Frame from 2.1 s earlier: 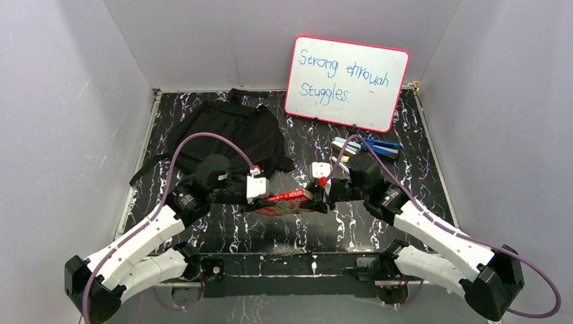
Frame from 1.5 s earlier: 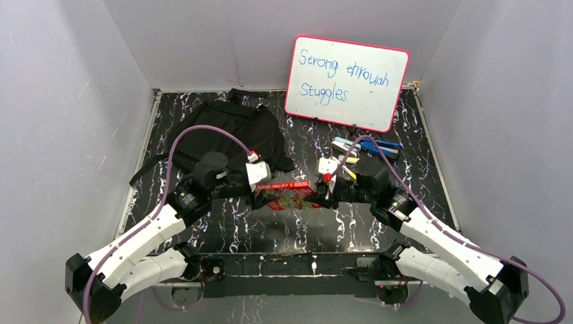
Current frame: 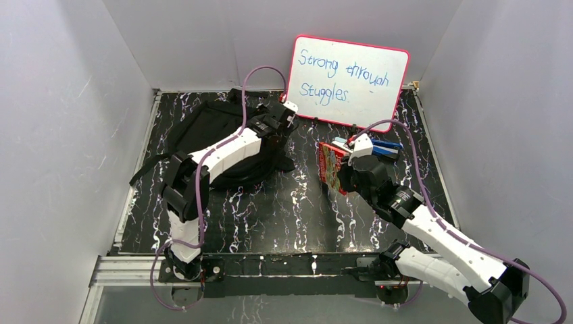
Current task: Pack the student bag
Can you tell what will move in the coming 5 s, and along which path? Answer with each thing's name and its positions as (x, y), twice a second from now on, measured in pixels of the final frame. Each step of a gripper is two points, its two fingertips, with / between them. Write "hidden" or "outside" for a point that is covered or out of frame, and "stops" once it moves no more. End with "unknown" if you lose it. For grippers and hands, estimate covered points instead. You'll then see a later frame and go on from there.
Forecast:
red paperback book: (334, 168) (328, 167) (305, 159) (276, 149) (263, 141) (252, 134) hidden (248, 146) (253, 145) (271, 160) (276, 164)
black backpack: (227, 142) (227, 142) (225, 142) (224, 142) (226, 143) (227, 143) (227, 145) (230, 147) (238, 151) (259, 164) (263, 168)
robot's left gripper: (264, 138)/(274, 144) (260, 130)/(260, 130) (244, 116)/(244, 116) (243, 115)/(243, 115) (243, 113)/(243, 113) (241, 111)/(241, 111) (242, 111)/(242, 111) (242, 112)/(242, 112) (243, 115)/(243, 115) (248, 126)/(248, 126) (263, 141)/(263, 141)
robot's right gripper: (339, 172)/(344, 171) (338, 174)/(342, 173) (309, 159)/(312, 160) (280, 149)/(283, 151) (259, 132)/(261, 135) (243, 129)/(245, 131) (234, 134)/(236, 137) (236, 136)/(245, 147) (250, 147)/(264, 157) (285, 154)/(303, 158) (307, 162)/(327, 166)

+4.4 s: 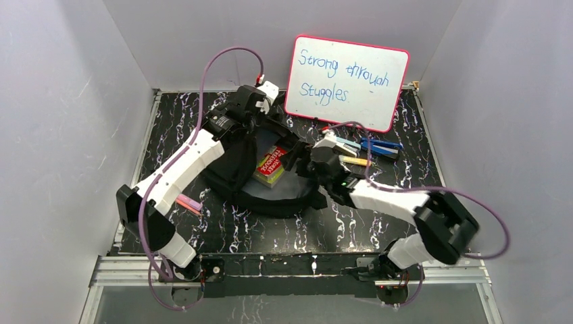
robot's left gripper: (247, 125)/(247, 125) (259, 137)/(259, 137) (274, 153)/(285, 159) (233, 154)/(246, 150) (223, 185)/(236, 177) (219, 172)/(233, 165) (216, 176)/(229, 168) (236, 164)/(251, 162) (293, 175)/(306, 189) (293, 168)/(296, 170) (279, 163)/(281, 163)
robot's right gripper: (281, 157)/(298, 162) (301, 161)/(320, 164) (325, 165)/(351, 167) (322, 159)/(346, 160) (303, 157)/(321, 158) (292, 176)/(312, 174) (310, 153)/(333, 151) (316, 151)/(338, 151) (330, 165)/(352, 168) (327, 167)/(349, 170) (305, 169)/(323, 174)

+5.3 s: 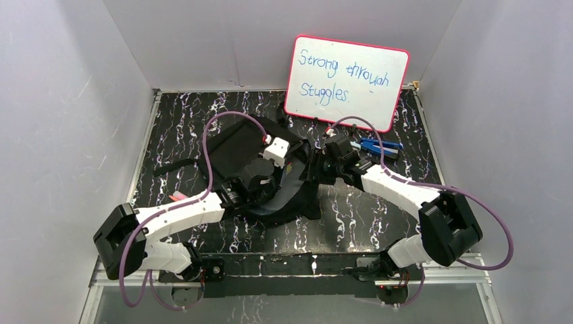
robot's left gripper: (280, 165)/(281, 166) (293, 179)/(294, 180) (298, 188)/(307, 196) (281, 160)/(296, 169) (283, 176)/(295, 183) (288, 185)/(299, 191) (287, 174)/(299, 182) (271, 176)/(286, 181) (261, 167)/(278, 171) (283, 156)/(293, 164) (292, 152)/(300, 162)
robot's right gripper: (301, 177)/(313, 179) (316, 178)/(317, 178) (318, 176)/(319, 176) (319, 176)/(320, 176) (315, 177)/(315, 177) (315, 177)/(315, 177) (314, 176)/(319, 177) (311, 169)/(326, 170) (310, 144)/(326, 143) (318, 142)/(332, 143) (319, 156)/(332, 157)

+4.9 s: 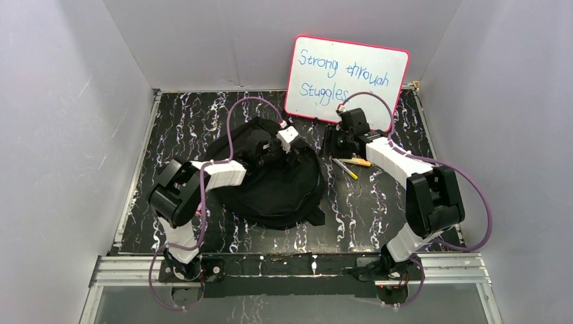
black backpack: (265, 175) (266, 175) (266, 175) (266, 175) (266, 175) (266, 175) (266, 175) (266, 176) (265, 182) (264, 190) (262, 191)
robot's left gripper: (292, 152)/(300, 162) (298, 152)/(299, 153) (301, 162)/(301, 162) (298, 159)/(302, 163) (297, 151)/(305, 160) (303, 155)/(304, 157) (304, 155)/(304, 155) (305, 159)/(305, 159) (311, 172)/(311, 172) (296, 185)/(296, 185) (296, 189)/(296, 189)
robot's right gripper: (320, 154)/(333, 156) (318, 157)/(331, 159) (318, 158)/(331, 160) (318, 159)/(332, 160) (319, 159)/(332, 161) (318, 159)/(331, 161) (319, 162)/(332, 164) (319, 163)/(333, 165) (321, 161)/(339, 163) (312, 157)/(327, 161) (296, 163)/(309, 167)

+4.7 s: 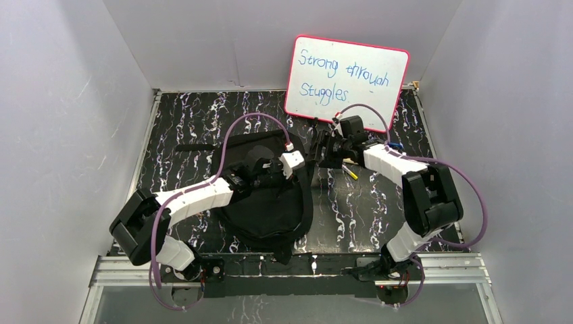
black backpack: (263, 191) (262, 191) (259, 188) (255, 179) (251, 174) (250, 174) (250, 174) (250, 174) (251, 171) (252, 167) (252, 164)
robot's left gripper: (295, 187)/(295, 187) (297, 192)/(297, 192) (295, 197)/(295, 197) (290, 202)/(290, 202) (282, 207)/(282, 207) stops
robot's right gripper: (305, 160)/(319, 165) (296, 165)/(303, 167) (296, 161)/(296, 161) (292, 152)/(292, 152) (286, 143)/(286, 143) (298, 133)/(308, 134) (292, 171)/(304, 176) (287, 177)/(298, 180) (294, 174)/(294, 174) (300, 162)/(300, 162) (296, 152)/(296, 152)

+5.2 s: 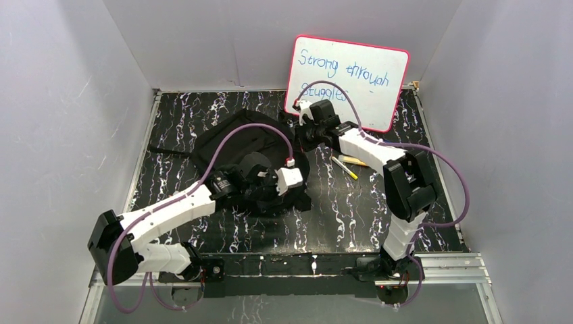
robot's left gripper: (283, 203)/(283, 203) (303, 222)/(303, 222) (282, 193)/(282, 193) (282, 180)/(289, 191) (285, 186)/(288, 195) (291, 191)/(292, 199) (292, 197)/(292, 197) (288, 190)/(288, 190) (285, 183)/(286, 185) (254, 159)/(267, 168) (229, 151)/(245, 157)
robot's right gripper: (294, 147)/(294, 147) (293, 135)/(297, 134) (310, 133)/(324, 133) (310, 155)/(327, 159) (305, 159)/(319, 164) (303, 162)/(316, 167) (303, 162)/(315, 167) (303, 162)/(315, 167) (301, 164)/(314, 168) (295, 171)/(311, 174) (288, 176)/(307, 177)

